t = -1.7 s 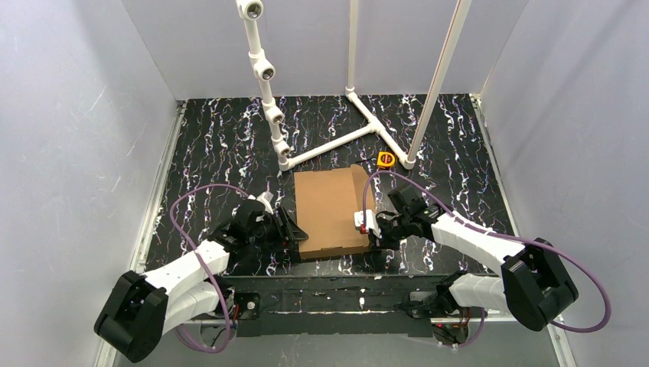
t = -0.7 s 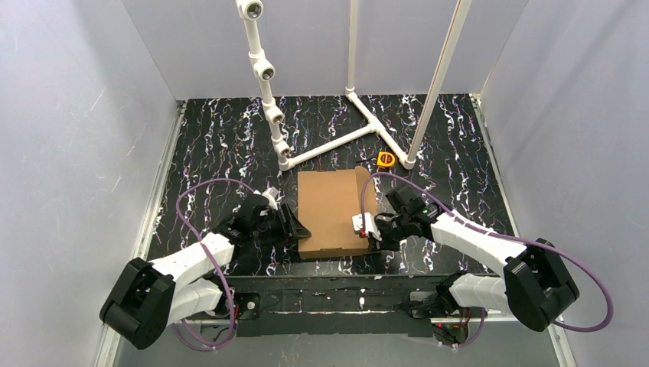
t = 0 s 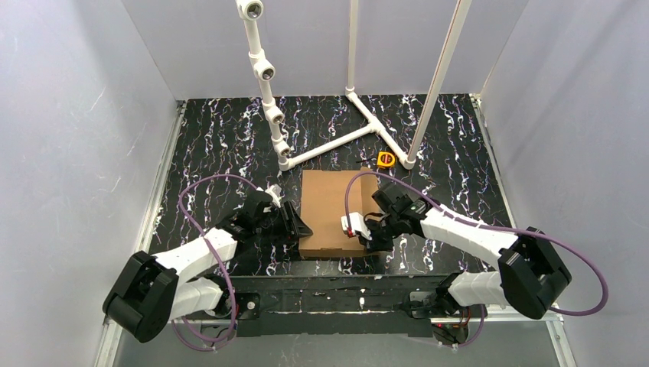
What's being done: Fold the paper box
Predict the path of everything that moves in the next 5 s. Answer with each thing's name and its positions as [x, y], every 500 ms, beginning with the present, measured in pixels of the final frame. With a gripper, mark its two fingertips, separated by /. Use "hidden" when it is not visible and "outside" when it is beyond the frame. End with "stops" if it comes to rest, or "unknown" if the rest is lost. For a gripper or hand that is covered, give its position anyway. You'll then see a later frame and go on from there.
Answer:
brown cardboard box: [340, 214] [340, 214] [340, 214] [340, 214] [343, 217] [350, 221] [355, 209] [355, 209] [355, 209] [359, 204] [357, 209]
robot's left gripper: [301, 237]/[311, 232] [301, 238]/[312, 232] [285, 228]/[291, 225] [290, 258]/[292, 257] [304, 258]/[306, 256] [296, 243]/[300, 240] [294, 198]/[300, 194] [286, 214]/[288, 214] [309, 215]/[311, 214] [313, 197]/[315, 196] [295, 200]/[305, 198]
robot's right gripper: [364, 252]/[364, 252] [369, 251]/[367, 235] [376, 201]/[376, 201] [362, 158]/[362, 158] [354, 169]/[354, 169] [365, 179]/[365, 179] [366, 193]/[366, 192] [407, 180]/[407, 180] [401, 193]/[401, 193] [405, 209]/[405, 209] [401, 221]/[402, 215]

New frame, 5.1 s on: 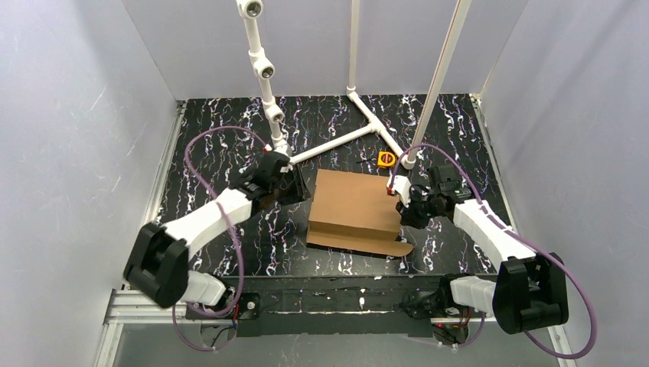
brown cardboard box: [356, 210] [356, 210] [356, 210] [353, 202] [352, 198] [352, 198] [350, 198] [347, 198] [347, 198] [347, 198] [342, 199]
robot's left gripper: [302, 197]/[310, 195] [289, 233]/[295, 232] [291, 252]/[296, 248] [285, 249]/[299, 241] [289, 240]/[304, 240] [323, 242]/[336, 268] [335, 241]/[347, 271] [342, 246]/[349, 278] [330, 239]/[347, 269] [327, 242]/[345, 271] [330, 244]/[346, 275]
robot's right gripper: [401, 223]/[402, 219] [393, 220]/[393, 192] [345, 234]/[341, 205] [326, 207]/[331, 188] [337, 176]/[349, 150] [412, 173]/[414, 172] [405, 182]/[405, 181] [402, 188]/[404, 184] [391, 182]/[407, 170] [385, 176]/[401, 175] [383, 182]/[393, 182]

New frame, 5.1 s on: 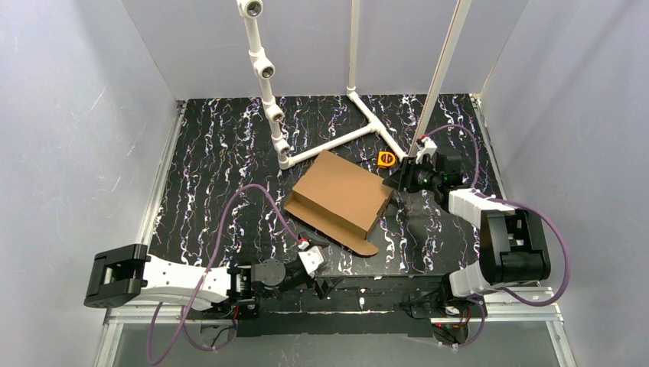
brown cardboard box: [341, 200] [338, 202] [338, 202] [338, 202] [338, 202] [337, 201] [334, 202] [329, 203] stops
robot's left gripper: [330, 244]/[346, 275] [339, 254]/[346, 288] [356, 253]/[360, 274] [364, 254]/[365, 263] [363, 250]/[364, 258] [360, 251]/[360, 252] [344, 254]/[344, 255] [339, 256]/[339, 257] [337, 256]/[338, 257] stops
robot's right gripper: [383, 181]/[393, 180] [382, 190]/[393, 187] [385, 192]/[398, 187] [385, 194]/[398, 189] [384, 194]/[397, 190] [383, 195]/[395, 190] [380, 208]/[386, 192] [366, 228]/[363, 207] [371, 230]/[366, 212] [371, 225]/[367, 209] [371, 223]/[367, 210]

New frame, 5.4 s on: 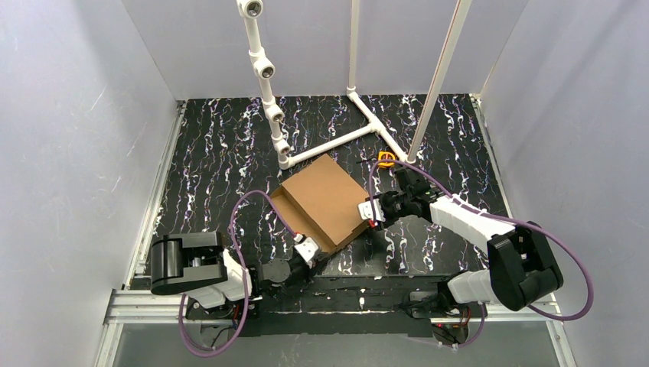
robot's left gripper: [329, 254]/[330, 255] [328, 254]/[329, 254] [327, 253]/[328, 253] [330, 252]/[330, 253] [333, 246]/[334, 247] [302, 230]/[313, 234] [289, 256]/[289, 256] [318, 248]/[319, 248] [318, 243]/[323, 241] [266, 232]/[271, 228] [270, 204]/[271, 203]
robot's right gripper: [368, 221]/[365, 209] [368, 221]/[364, 209] [367, 221]/[364, 209] [366, 221]/[363, 209] [366, 222]/[362, 209] [372, 232]/[366, 207] [380, 194]/[380, 194] [373, 208]/[373, 208] [379, 203]/[379, 203] [378, 190]/[380, 188] [356, 161]/[357, 160]

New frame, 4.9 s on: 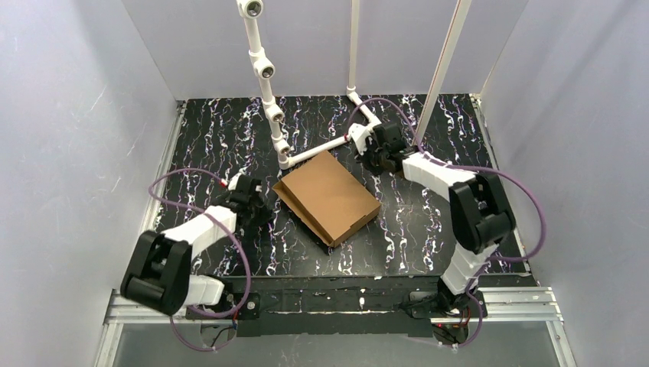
robot's left gripper: [267, 217]/[269, 216] [279, 193]/[279, 192] [278, 193]/[279, 192] [271, 223]/[273, 222] [297, 261]/[298, 261] [322, 252]/[323, 251] [296, 253]/[298, 252] [331, 242]/[332, 242] [315, 251]/[317, 249] [329, 251]/[332, 250] [314, 246]/[319, 244]
robot's right gripper: [366, 167]/[367, 165] [339, 168]/[339, 168] [339, 172]/[340, 172] [358, 177]/[360, 174] [382, 199]/[384, 197] [371, 210]/[371, 209] [378, 205]/[380, 203] [382, 203]/[382, 202] [376, 206]/[377, 205] [376, 205]/[378, 204] [378, 202]/[381, 198]

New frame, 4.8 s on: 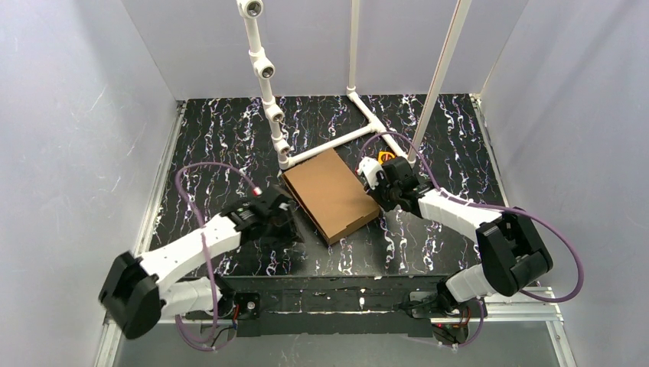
brown cardboard box: [332, 197] [332, 198] [332, 200] [330, 208] [330, 208] [331, 206] [333, 203] [335, 195] [328, 199] [347, 188] [362, 183]
robot's left gripper: [293, 244]/[303, 240] [277, 205]/[279, 203] [288, 183]/[289, 183] [265, 201]/[276, 194] [289, 232]/[301, 221] [303, 223]/[314, 212] [310, 216]/[313, 213] [318, 211]/[322, 208] [307, 217]/[311, 214] [292, 222]/[295, 219] [297, 221]/[300, 217]
robot's right gripper: [378, 201]/[381, 197] [360, 164]/[362, 163] [348, 166]/[348, 166] [357, 165]/[364, 155] [366, 197]/[380, 184] [357, 205]/[370, 197] [359, 199]/[367, 191] [346, 184]/[353, 171] [330, 226]/[328, 207] [355, 173]/[363, 155] [378, 161]/[395, 148]

